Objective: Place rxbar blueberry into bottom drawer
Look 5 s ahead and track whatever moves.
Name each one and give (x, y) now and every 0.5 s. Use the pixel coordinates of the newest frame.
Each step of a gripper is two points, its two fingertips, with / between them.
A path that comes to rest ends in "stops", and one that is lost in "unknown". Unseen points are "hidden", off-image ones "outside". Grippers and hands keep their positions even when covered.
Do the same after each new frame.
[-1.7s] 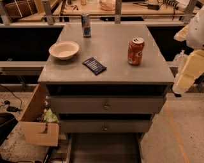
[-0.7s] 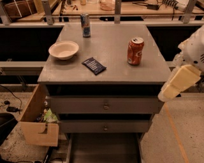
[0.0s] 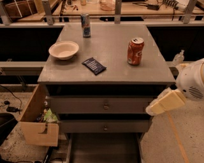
robot gripper: (148, 112)/(177, 67) (140, 99)/(173, 57) (132, 86)/(169, 47) (128, 78)/(166, 41) (118, 79)/(153, 46) (102, 79)/(134, 50) (92, 76)/(120, 50) (85, 74)/(110, 50) (82, 74)/(106, 51) (81, 74)/(99, 56) (82, 74)/(95, 60)

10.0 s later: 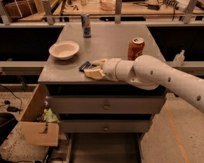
dark blue rxbar blueberry: (91, 68) (93, 68) (95, 67) (99, 65) (102, 64) (110, 84) (119, 104) (131, 137) (134, 147) (127, 148) (120, 151)
robot gripper: (84, 71)/(91, 62) (86, 70)/(93, 62) (88, 69)/(96, 60) (92, 67)/(100, 58) (95, 66)/(103, 56) (104, 87)/(112, 76) (113, 108)/(120, 96) (123, 140)/(131, 130) (126, 151)/(134, 142) (121, 152)/(128, 143) (114, 155)/(120, 146)

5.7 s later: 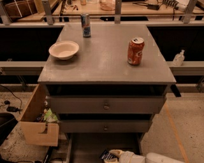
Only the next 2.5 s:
dark blue rxbar blueberry: (109, 156) (109, 152) (109, 148) (109, 147) (110, 153) (110, 156)
robot gripper: (104, 160)/(110, 151) (105, 156)/(109, 147) (106, 152)/(109, 143) (106, 150)/(109, 141) (107, 156)/(109, 148) (107, 159)/(109, 150)

